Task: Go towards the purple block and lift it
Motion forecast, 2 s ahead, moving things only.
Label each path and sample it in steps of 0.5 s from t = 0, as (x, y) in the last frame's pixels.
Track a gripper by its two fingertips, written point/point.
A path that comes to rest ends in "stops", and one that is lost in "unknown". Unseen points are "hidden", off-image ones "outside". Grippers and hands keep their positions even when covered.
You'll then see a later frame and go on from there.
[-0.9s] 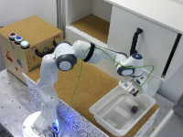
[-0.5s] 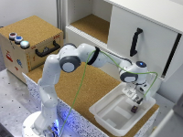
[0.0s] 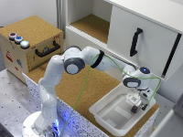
gripper: (145, 106)/(136, 100) (143, 109)/(134, 102) (142, 109)/(133, 102) (142, 108)/(133, 102) (140, 109)/(136, 107)

